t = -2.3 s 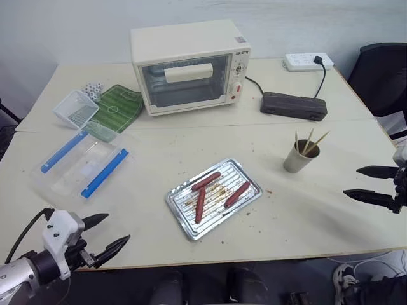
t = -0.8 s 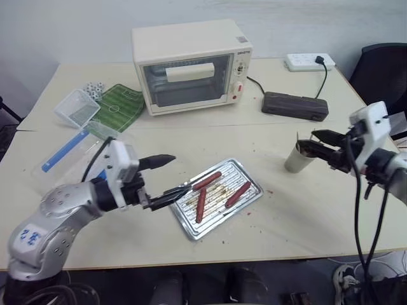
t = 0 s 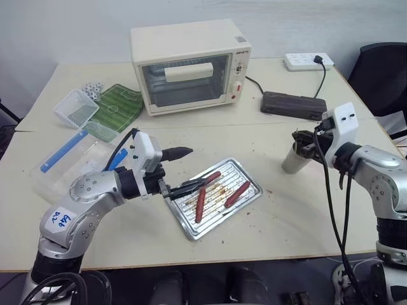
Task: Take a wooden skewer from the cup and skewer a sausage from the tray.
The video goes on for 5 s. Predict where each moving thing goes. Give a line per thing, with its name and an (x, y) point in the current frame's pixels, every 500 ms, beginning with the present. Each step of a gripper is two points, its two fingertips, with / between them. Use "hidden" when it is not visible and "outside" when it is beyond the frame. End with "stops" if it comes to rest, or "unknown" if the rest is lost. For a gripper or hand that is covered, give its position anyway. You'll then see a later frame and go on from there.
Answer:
wooden skewer: (296, 149) (298, 135) (277, 90) (244, 89) (233, 94) (233, 94) (233, 94) (235, 94) (224, 92) (195, 105) (183, 149)
beige cup: (299, 157) (293, 159) (293, 159) (293, 159) (290, 158) (290, 158) (291, 158) (291, 158) (292, 158) (293, 158) hidden
left gripper: (193, 150)/(207, 180) (198, 146)/(214, 175) (203, 127)/(224, 154) (208, 99)/(235, 122) (217, 95)/(236, 111) (224, 98)/(237, 107) (229, 98)/(236, 102) (231, 95)/(236, 98) (219, 94)/(222, 97) (188, 108)/(190, 111) (173, 149)/(175, 153)
right gripper: (294, 132)/(292, 134) (299, 117)/(297, 120) (286, 62)/(284, 65) (261, 59)/(261, 61) (253, 64)/(252, 67) (253, 63)/(252, 66) (254, 65)/(252, 67) (255, 64)/(256, 71) (261, 65)/(265, 76) (258, 98)/(260, 112) (242, 142)/(249, 165)

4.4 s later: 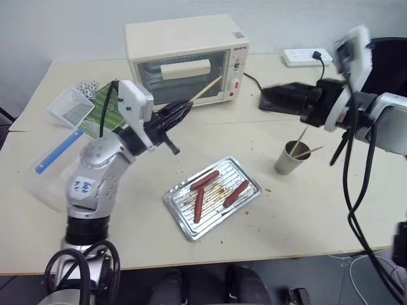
wooden skewer: (198, 96) (185, 140) (179, 168) (181, 169) (182, 170) (182, 171) (183, 173) (187, 173) (190, 173) stops
red sausage: (237, 193) (237, 193) (237, 193) (237, 193) (236, 193) (235, 192) (236, 183) (240, 169) (237, 167) (233, 165) (235, 164)
left gripper: (191, 100)/(193, 102) (176, 141)/(178, 144) (168, 166)/(170, 171) (171, 167)/(172, 173) (172, 167)/(174, 173) (172, 170)/(173, 175) (173, 171)/(174, 176) (178, 172)/(180, 177) (181, 172)/(182, 177) stops
right gripper: (261, 90)/(263, 102) (245, 133)/(252, 154) (236, 167)/(245, 190) (234, 182)/(243, 199) (233, 188)/(240, 200) (235, 187)/(238, 197) (237, 179)/(239, 187) (242, 164)/(244, 173) (239, 162)/(241, 172) stops

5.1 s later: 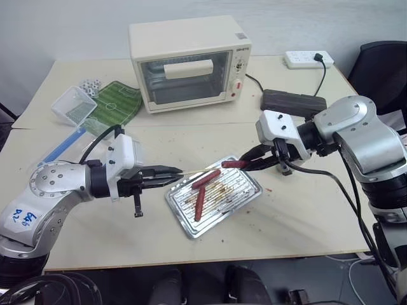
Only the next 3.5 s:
wooden skewer: (191, 172) (191, 172) (194, 173) (197, 173) (189, 167) (110, 141) (56, 158) (79, 170)
red sausage: (236, 164) (238, 166) (232, 169) (228, 170) (216, 160) (133, 120) (72, 135) (91, 152)
left gripper: (182, 170)/(184, 175) (182, 170)/(182, 175) (185, 171)/(186, 176) (189, 171)/(190, 176) (181, 166)/(182, 171) (106, 145)/(109, 148) (51, 164)/(55, 165) (20, 174)/(47, 178)
right gripper: (238, 159)/(240, 170) (240, 161)/(242, 172) (236, 164)/(237, 174) (229, 166)/(231, 175) (228, 142)/(229, 159) (232, 106)/(228, 136) (223, 107)/(219, 139) (220, 108)/(216, 139)

